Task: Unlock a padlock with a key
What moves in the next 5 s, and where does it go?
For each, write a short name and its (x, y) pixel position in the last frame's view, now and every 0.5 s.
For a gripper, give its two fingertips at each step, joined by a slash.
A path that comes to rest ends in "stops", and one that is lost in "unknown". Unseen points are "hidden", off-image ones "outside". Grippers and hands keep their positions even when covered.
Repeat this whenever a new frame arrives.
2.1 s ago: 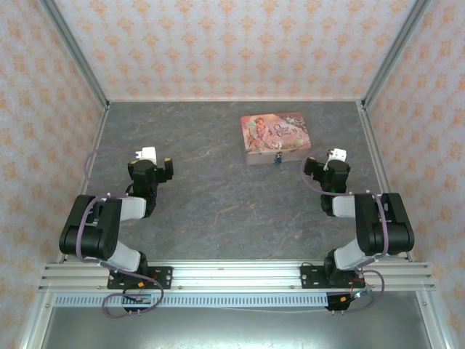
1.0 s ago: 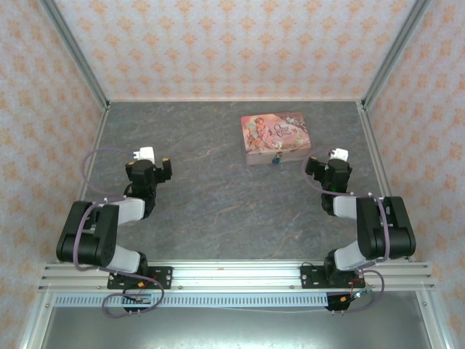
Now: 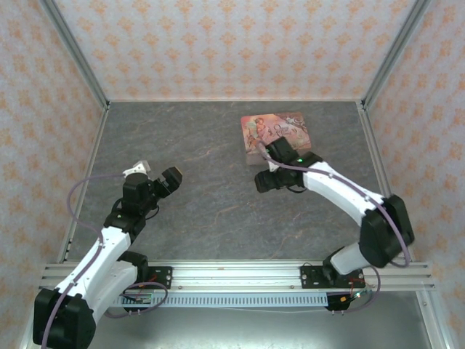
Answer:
robot's left gripper: (159, 183)/(178, 172) (160, 183)/(179, 172) (160, 184)/(179, 173) (159, 185)/(178, 174) (160, 185)/(179, 174) (183, 173)/(200, 173) (216, 163)/(231, 173) (227, 158)/(236, 166) (232, 158)/(233, 159) (234, 163)/(234, 163) (235, 162)/(235, 162)
robot's right gripper: (261, 186)/(277, 176) (248, 201)/(257, 191) (246, 205)/(253, 198) (247, 205)/(250, 201) (246, 201)/(246, 201) (239, 170)/(240, 169) (229, 152)/(230, 152) (230, 151)/(231, 151) (231, 154)/(231, 154) (236, 152)/(243, 151) (233, 158)/(239, 161)

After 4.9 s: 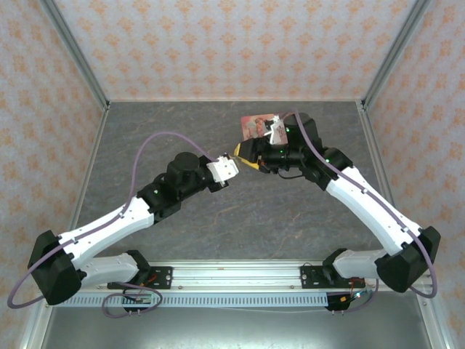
small silver key: (233, 156) hidden (238, 163) (242, 142) (239, 139) (236, 136) (236, 139) (236, 142) stops
robot's left gripper: (235, 162)/(235, 162) (236, 164)/(236, 164) (231, 155)/(238, 170) (207, 140)/(224, 147) (231, 126)/(238, 123) (237, 128)/(240, 125) (238, 129)/(238, 129) (237, 131)/(237, 131) (241, 133)/(241, 133) stops
robot's right gripper: (234, 155)/(241, 157) (235, 164)/(236, 165) (239, 164)/(239, 164) (245, 146)/(245, 146) (237, 144)/(237, 144) (236, 141)/(236, 141) (234, 140)/(236, 139) (251, 149)/(257, 144) (237, 151)/(241, 146) (237, 147)/(238, 145) (237, 147)/(238, 146)

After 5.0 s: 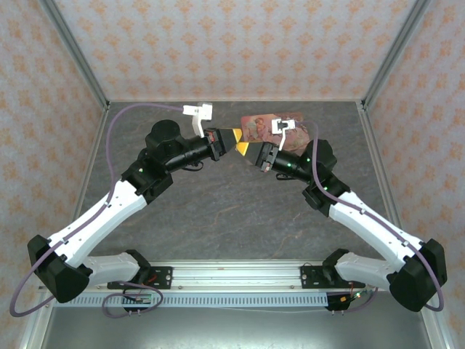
pink illustrated box: (275, 138) (275, 138) (275, 138) (275, 138) (275, 138) (265, 145) (256, 151) (248, 157) (239, 164) stops
small blue padlock: hidden hidden hidden (278, 159) (278, 159) (266, 167) (253, 173) (239, 179) (226, 185) stops
small silver key: (238, 144) (247, 149) (263, 157) (279, 166) (280, 165) (278, 164) (273, 165) (267, 166) (262, 167) hidden hidden
robot's left gripper: (240, 134)/(241, 134) (232, 133)/(243, 134) (239, 144)/(257, 141) (239, 152)/(259, 148) (236, 153)/(255, 149) (222, 160)/(241, 155) (193, 168)/(212, 160) (188, 163)/(208, 156) (186, 154)/(206, 153) (190, 163)/(210, 165) (211, 182)/(226, 187)
robot's right gripper: (237, 147)/(238, 146) (250, 153)/(250, 153) (272, 168)/(272, 167) (281, 171)/(281, 171) (282, 170)/(282, 170) (280, 169)/(280, 168) (279, 169)/(280, 169) (277, 171)/(277, 171) (262, 169)/(262, 169) (253, 166)/(253, 166) (254, 173)/(254, 173)

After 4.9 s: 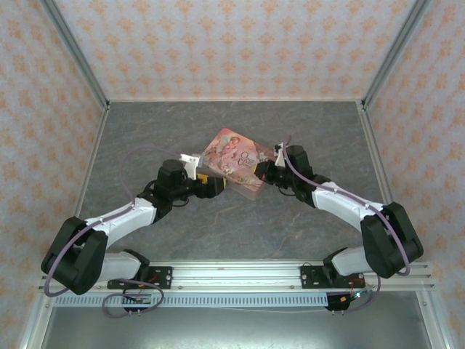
robot's left gripper: (210, 178)/(226, 182) (213, 188)/(226, 194) (220, 182)/(230, 188) (223, 184)/(232, 189) (225, 184)/(232, 188) (226, 183)/(232, 185) (229, 183)/(234, 185) (229, 183)/(232, 184) (232, 184)/(236, 184) (235, 183)/(238, 181) (237, 184)/(240, 182)
robot's right gripper: (253, 169)/(253, 169) (255, 175)/(255, 175) (255, 176)/(256, 176) (255, 177)/(256, 177) (255, 176)/(256, 177) (255, 176)/(256, 176) (255, 176)/(255, 176) (256, 176)/(256, 176) (261, 177)/(261, 177) (254, 197)/(254, 197) (248, 194)/(249, 194)

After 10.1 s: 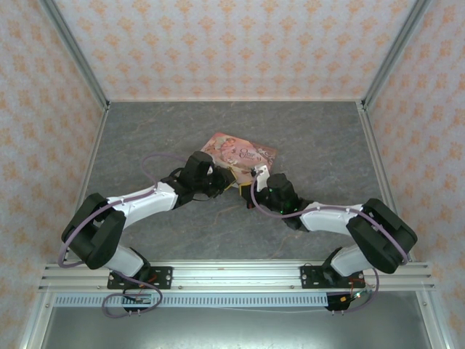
pink illustrated box: (238, 161) (237, 160) (236, 158) (235, 157) (232, 156) (230, 155) (231, 154) (235, 153) stops
robot's left gripper: (234, 183)/(237, 181) (234, 182)/(236, 180) (234, 181)/(237, 179) (234, 179)/(236, 177) (231, 178)/(234, 176) (231, 178)/(234, 176) (232, 177)/(234, 175) (236, 179)/(238, 177) (235, 192)/(242, 185) (220, 192)/(229, 183) (223, 189)/(229, 182)
robot's right gripper: (239, 186)/(239, 185) (238, 184)/(239, 184) (238, 183)/(238, 183) (238, 180)/(238, 180) (236, 178)/(236, 178) (235, 178)/(235, 177) (233, 177)/(233, 176) (237, 179)/(237, 179) (237, 188)/(238, 188) (235, 188)/(235, 188) (231, 186)/(231, 186)

